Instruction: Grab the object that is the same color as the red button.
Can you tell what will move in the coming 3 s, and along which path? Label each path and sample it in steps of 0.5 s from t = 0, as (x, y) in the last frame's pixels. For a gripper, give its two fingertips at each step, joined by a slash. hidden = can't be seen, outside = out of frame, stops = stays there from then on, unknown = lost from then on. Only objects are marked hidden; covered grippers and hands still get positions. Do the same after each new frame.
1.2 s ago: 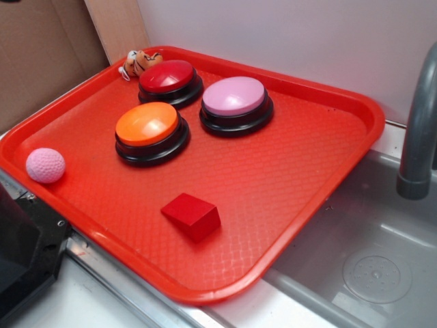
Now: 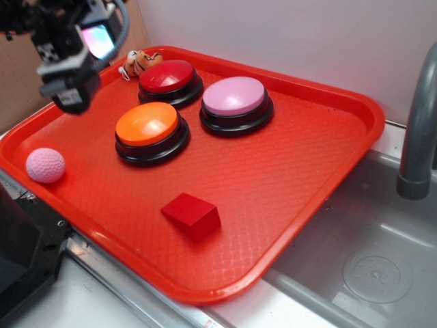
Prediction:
red wedge block: (193, 217) (193, 217) (193, 217) (196, 216) (187, 193) (153, 127) (120, 60)
robot's right gripper: (126, 73)/(108, 110) (187, 129)/(156, 176) (221, 188)/(181, 234) (235, 226)/(194, 269) (233, 222)/(206, 255) (192, 150)/(185, 177) (135, 41)/(155, 55)

